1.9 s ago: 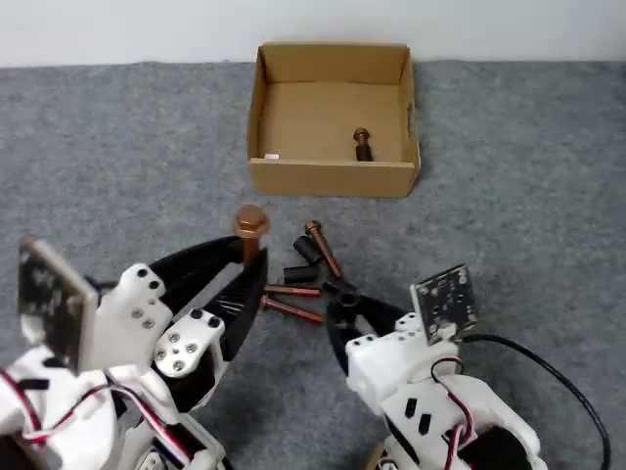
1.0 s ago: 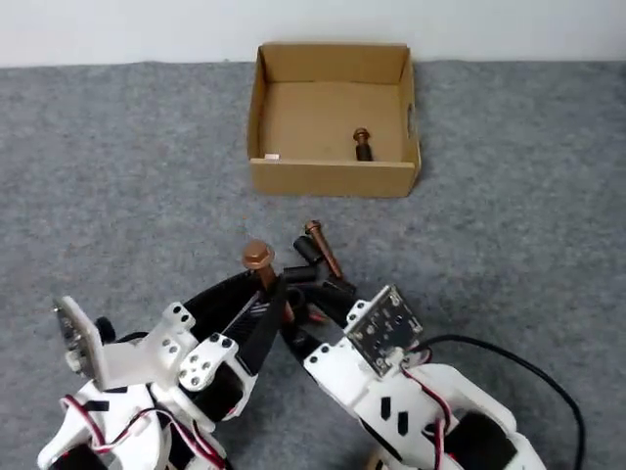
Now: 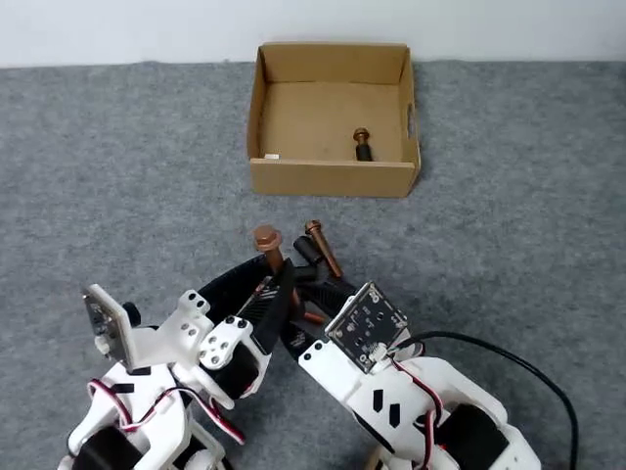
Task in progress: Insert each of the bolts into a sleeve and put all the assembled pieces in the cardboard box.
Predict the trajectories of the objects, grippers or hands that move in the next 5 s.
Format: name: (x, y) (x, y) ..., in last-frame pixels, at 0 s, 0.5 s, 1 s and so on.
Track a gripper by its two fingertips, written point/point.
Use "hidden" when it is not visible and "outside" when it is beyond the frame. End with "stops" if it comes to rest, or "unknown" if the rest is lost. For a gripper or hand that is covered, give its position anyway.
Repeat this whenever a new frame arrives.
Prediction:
copper bolt: (279, 265) (272, 253) (285, 276) (289, 303) (308, 293) (359, 264) (377, 188) (365, 107) (352, 129) hidden hidden
black sleeve: (294, 305) (293, 304) (294, 302) (291, 307) (311, 296) (357, 268) (377, 188) hidden hidden hidden hidden
left gripper: (267, 258)/(288, 261) (258, 247)/(281, 249) (273, 273)/(296, 279) (268, 289)/(319, 307) (234, 270)/(267, 286) (184, 264)/(191, 268) (184, 284)/(191, 287) (193, 286)/(200, 289) stops
right gripper: (283, 315)/(304, 290) (280, 313)/(303, 290) (284, 313)/(306, 289) (282, 314)/(303, 291) (301, 299)/(324, 279) (345, 261)/(375, 252) (359, 183)/(389, 181) (347, 99)/(376, 100) (342, 138)/(366, 134) (339, 150)/(365, 145) (324, 171)/(352, 162)

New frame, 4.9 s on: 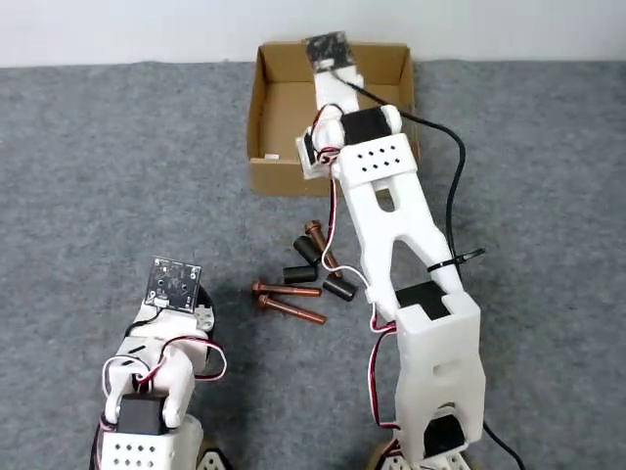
black sleeve: (339, 287) (339, 287) (339, 287) (339, 287) (339, 287) (342, 285) hidden hidden (450, 319) stops
left gripper: (193, 286)/(200, 289) (193, 286)/(200, 289) (193, 286)/(200, 289) (193, 286)/(200, 289) (193, 286)/(200, 289) (193, 286)/(200, 289) (184, 263)/(191, 266) (193, 243)/(202, 245) (229, 226)/(242, 228) (284, 217)/(305, 215) (293, 231)/(319, 228)
right gripper: (324, 161)/(352, 153) (324, 211)/(350, 199) (324, 262)/(348, 246) (327, 295)/(349, 277) (332, 298)/(345, 277) (334, 294)/(349, 274) (395, 294)/(417, 285) (433, 302)/(459, 302) (434, 324)/(463, 326) stops

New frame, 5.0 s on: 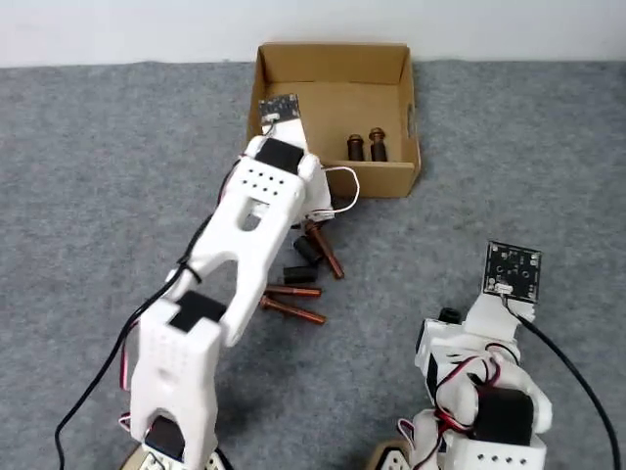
copper bolt: (325, 249) (323, 251) (321, 253) (319, 256) (318, 248) (317, 241) (296, 238) (274, 246) (276, 250) (284, 257) (284, 259)
black sleeve: (450, 318) (450, 318) (450, 318) (450, 318) (440, 309) (429, 300) (371, 294) (310, 290) (304, 295) stops
black sleeve: (308, 250) (305, 252) (302, 254) (299, 257) hidden hidden hidden (296, 258) stops
left gripper: (293, 231)/(319, 228) (298, 237)/(321, 233) (302, 243)/(323, 239) (306, 249)/(325, 244) (308, 233)/(326, 230) (310, 218)/(327, 215) (281, 216)/(302, 215) (250, 226)/(275, 225) (249, 234)/(275, 231) (257, 242)/(284, 238) (257, 245)/(285, 242)
right gripper: (433, 325)/(463, 326) (433, 325)/(463, 326) (433, 325)/(463, 326) (433, 325)/(463, 326) (423, 315)/(452, 315) (413, 305)/(442, 305) (356, 301)/(383, 292) (296, 301)/(322, 279) (291, 305)/(314, 283) stops

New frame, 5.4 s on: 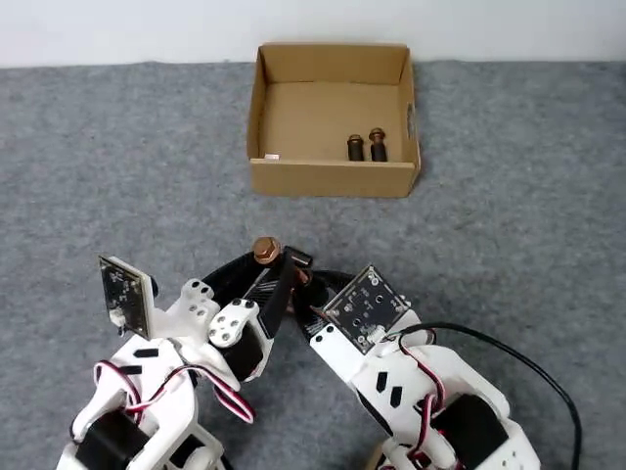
copper bolt: (356, 156) (356, 156) (356, 156) (356, 156) (356, 156) (350, 156) (340, 158) (335, 159) stops
black sleeve: (356, 155) (356, 155) (356, 155) (356, 155) (356, 155) (350, 156) (340, 157) (334, 158) stops
copper bolt: (285, 266) (305, 286) (352, 241) (374, 161) (371, 114) hidden hidden hidden hidden (366, 152) (366, 152)
black sleeve: (310, 290) (309, 290) (353, 244) (374, 160) hidden hidden hidden hidden hidden (368, 161) (368, 161)
copper bolt: (379, 150) (379, 150) (379, 150) hidden hidden hidden hidden hidden hidden (393, 151) (393, 151)
black sleeve: (379, 155) (379, 155) (379, 155) hidden hidden hidden hidden hidden hidden (393, 156) (393, 156)
left gripper: (256, 256)/(289, 251) (284, 279)/(328, 292) (214, 264)/(233, 269) (180, 273)/(190, 275) (173, 283)/(183, 286) (167, 283)/(176, 286) (159, 282)/(169, 285) (152, 282)/(162, 284) (146, 281)/(156, 283) stops
right gripper: (296, 300)/(319, 275) (297, 299)/(320, 273) (339, 246)/(367, 239) (356, 162)/(387, 162) (355, 121)/(384, 119) (355, 130)/(383, 127) (357, 145)/(386, 141) (346, 177)/(372, 169) (312, 235)/(333, 219) (291, 271)/(307, 250) (289, 274)/(302, 252)

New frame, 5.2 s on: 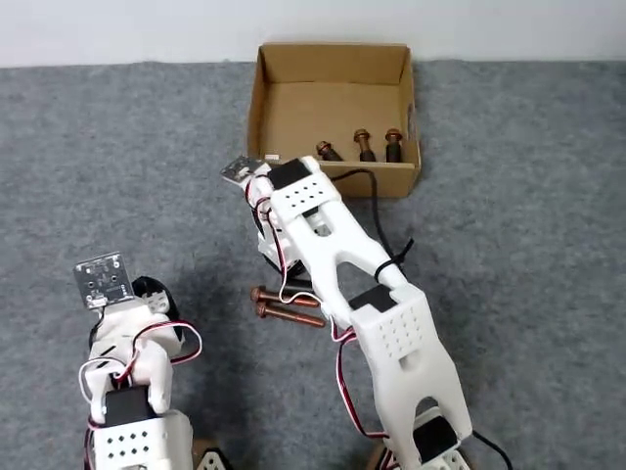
copper bolt: (290, 315) (290, 315) (290, 315) (290, 315) (290, 315) (290, 315) (290, 315) (288, 318) (285, 326) (281, 335) (271, 344)
left gripper: (143, 280)/(153, 282) (150, 279)/(159, 281) (196, 274)/(205, 275) (226, 276)/(240, 278) (258, 301)/(280, 297) (253, 319)/(284, 313) (257, 316)/(292, 311) (261, 312)/(291, 305) (257, 320)/(285, 314) (252, 327)/(279, 323) (243, 333)/(274, 328)
right gripper: (288, 275)/(300, 253) (299, 249)/(316, 229) (385, 265)/(409, 255) (443, 303)/(468, 301) (457, 316)/(482, 318) stops

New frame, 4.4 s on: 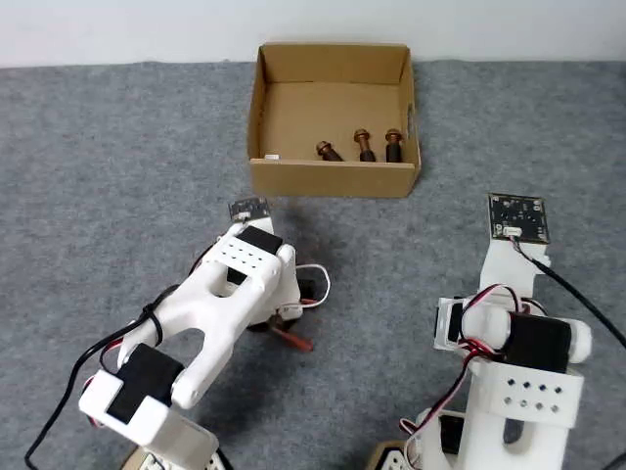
copper bolt: (283, 333) (273, 342) (255, 344) (260, 315) (255, 280) (246, 247) (257, 245) (283, 270) (292, 285) (270, 270) (293, 286)
black sleeve: hidden hidden (471, 306) (474, 313) (412, 306) (335, 296) (299, 289) stops
left gripper: (254, 326)/(280, 322) (245, 332)/(275, 327) (236, 330)/(261, 326) (247, 295)/(267, 291) (237, 261)/(257, 256) (219, 230)/(242, 224) (229, 228)/(253, 222) (257, 251)/(282, 247) (265, 268)/(319, 282) (236, 258)/(302, 265) (259, 273)/(316, 282)
right gripper: (457, 317)/(482, 319) (457, 317)/(482, 319) (455, 313)/(484, 315) (455, 318)/(487, 325) (397, 314)/(426, 312) (324, 307)/(348, 291) (290, 301)/(311, 279) stops

